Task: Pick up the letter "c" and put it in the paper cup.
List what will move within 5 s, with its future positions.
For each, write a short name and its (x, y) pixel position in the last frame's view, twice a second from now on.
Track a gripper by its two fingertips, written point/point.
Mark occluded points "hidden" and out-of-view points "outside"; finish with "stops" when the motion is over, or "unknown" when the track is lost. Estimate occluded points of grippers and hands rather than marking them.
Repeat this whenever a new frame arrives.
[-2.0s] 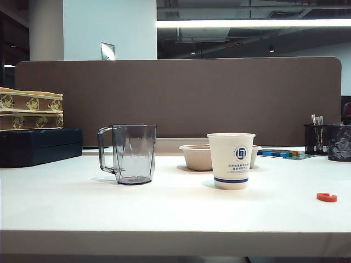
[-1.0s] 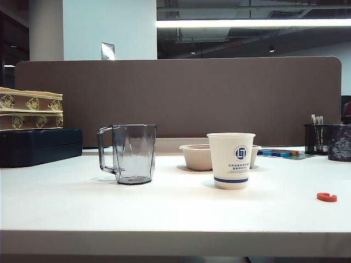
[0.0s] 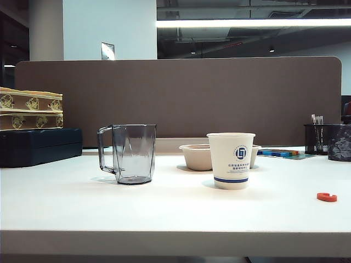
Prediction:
robot's left gripper: outside (17, 65)/(17, 65) (44, 90)/(44, 90) (52, 101)/(52, 101) (52, 101)/(52, 101) (52, 101)/(52, 101) (52, 101)/(52, 101) (48, 102)/(48, 102) stops
robot's right gripper: outside (350, 56)/outside (340, 107)/outside (346, 144)/outside (326, 161)/(350, 158) (326, 177)/(350, 173) (325, 182)/(348, 179) (325, 187)/outside (328, 199)/outside (318, 199)/(345, 197) (318, 200)/(345, 197)

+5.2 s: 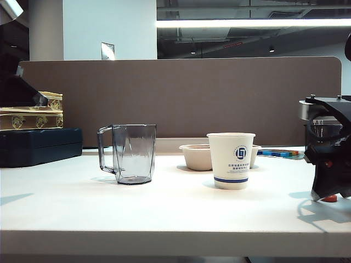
robot's right gripper: (318, 200)/(345, 197) (322, 200)/(341, 198) (322, 199)/(341, 198) (318, 188)/(337, 187) (305, 166)/(324, 165) (314, 181)/(338, 177) (320, 193)/(348, 188) (320, 192)/(348, 189) (318, 193)/(348, 191) (315, 195)/(346, 196) (304, 197)/(334, 198)

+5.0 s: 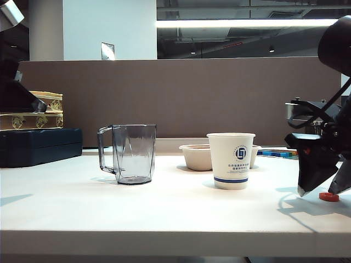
red letter c: (329, 197) (329, 197) (329, 197) (329, 197) (329, 197) (329, 197) (334, 198) (339, 195) (325, 165) (292, 111) (265, 82)
robot's right gripper: (304, 197)/(334, 198) (325, 203)/outside (325, 201)/outside (323, 201)/(350, 199) (319, 200)/(337, 199) (321, 202)/(340, 201) (327, 202)/(339, 202) (337, 198)/(349, 198) (320, 172)/(332, 171) (279, 106)/(289, 108) (259, 78)/(268, 82)

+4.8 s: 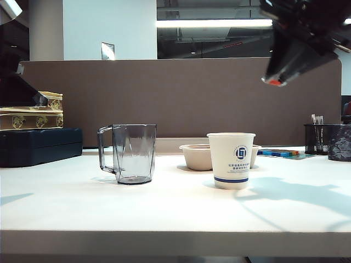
red letter c: (274, 82) (252, 83) (235, 87) (234, 106) (232, 111) (229, 113) hidden hidden hidden hidden hidden
robot's left gripper: (48, 103)/(48, 103) (48, 103)/(48, 103) (48, 103)/(48, 103) (48, 103)/(48, 103) (48, 103)/(48, 103) (48, 103)/(48, 103) (48, 103)/(48, 103) (49, 90)/(49, 90) (37, 39)/(38, 39) outside outside
robot's right gripper: (266, 81)/(275, 84) (250, 73)/(258, 78) (228, 87)/(236, 92) (227, 103)/(235, 108) (224, 112)/(232, 116) (222, 111)/(234, 115) (221, 117)/(241, 124) (224, 111)/(244, 117) (241, 59)/(252, 62) (273, 19)/(280, 21) (311, 8)/(312, 8)

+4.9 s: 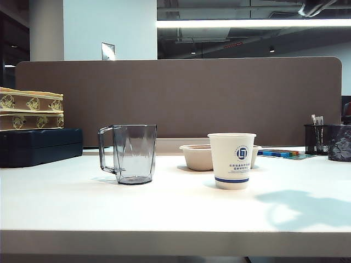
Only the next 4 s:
robot's right gripper: (304, 12)/(306, 12) outside outside outside outside outside outside outside outside

